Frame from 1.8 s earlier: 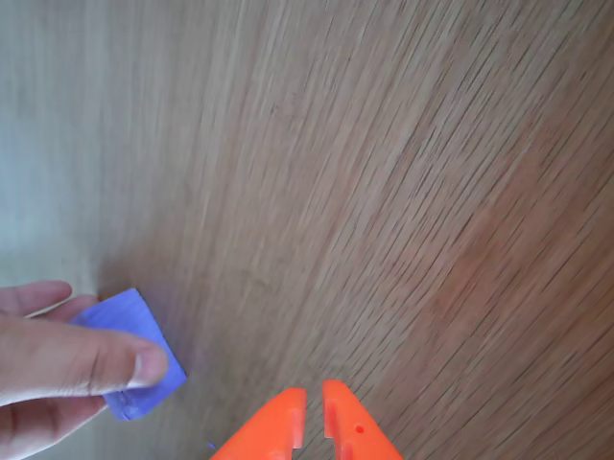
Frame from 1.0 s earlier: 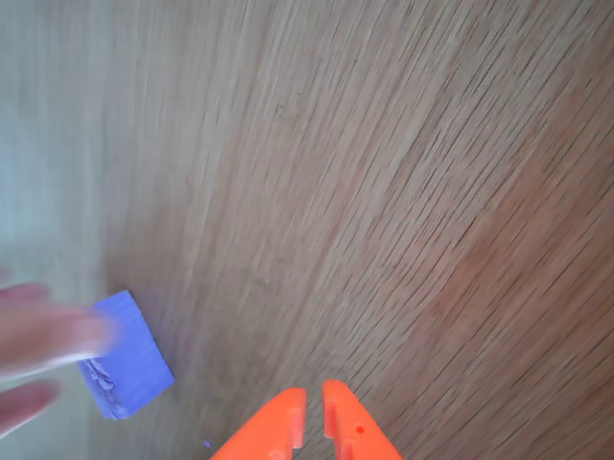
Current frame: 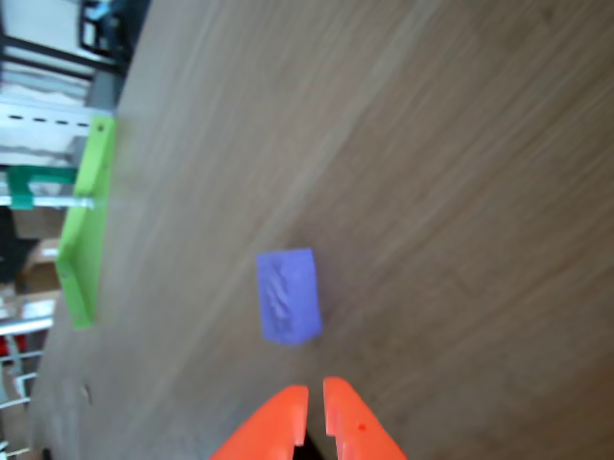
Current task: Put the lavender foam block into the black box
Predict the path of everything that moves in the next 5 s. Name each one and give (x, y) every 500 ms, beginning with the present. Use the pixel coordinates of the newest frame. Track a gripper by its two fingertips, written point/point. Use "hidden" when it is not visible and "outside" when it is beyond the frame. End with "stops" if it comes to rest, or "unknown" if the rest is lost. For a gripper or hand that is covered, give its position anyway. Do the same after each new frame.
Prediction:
lavender foam block: (289, 295) (293, 288) (278, 277) (320, 244) (350, 226) (337, 264) (326, 265) (316, 276) (305, 291) (245, 294) (208, 291)
orange gripper: (302, 385)/(330, 378) (304, 391)/(331, 383) (304, 389)/(331, 381) (304, 390)/(331, 382) (304, 390)/(331, 382) (304, 389)/(331, 382) (182, 387)/(331, 383) (136, 389)/(331, 383) (117, 392)/(331, 383) (136, 390)/(332, 384) (147, 389)/(332, 385)

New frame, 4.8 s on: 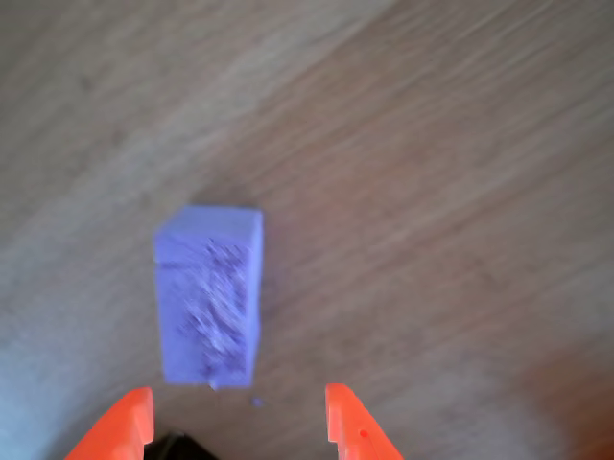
lavender foam block: (208, 295) (206, 285) (205, 275) (210, 271) (217, 269) (234, 272) (258, 279) (273, 309) (286, 345) (298, 381) (298, 381)
orange gripper: (147, 388)/(332, 384) (148, 389)/(332, 386) (149, 391)/(333, 388) (153, 390)/(333, 387) (158, 389)/(333, 387) (156, 389)/(333, 386) (150, 389)/(333, 385) (173, 387)/(336, 386) (203, 384)/(340, 386) (233, 380)/(343, 387) (233, 380)/(343, 387)

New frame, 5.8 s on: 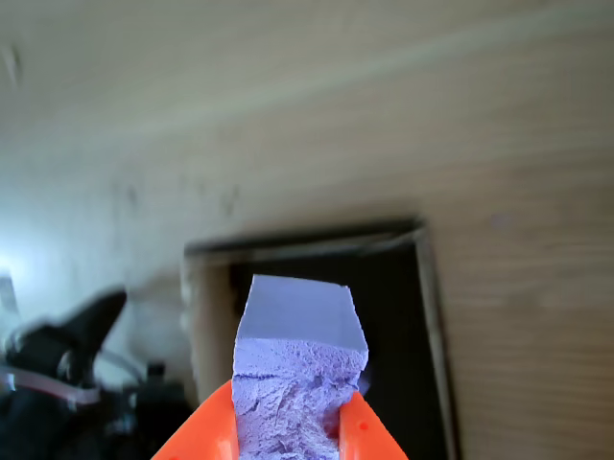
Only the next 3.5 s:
lavender foam block: (298, 379) (290, 328) (282, 276) hidden hidden hidden hidden hidden
orange gripper: (233, 379)/(343, 386) (124, 399)/(337, 385) (14, 419)/(331, 384) (125, 409)/(331, 385) (236, 400)/(332, 386) (303, 394)/(332, 386) stops

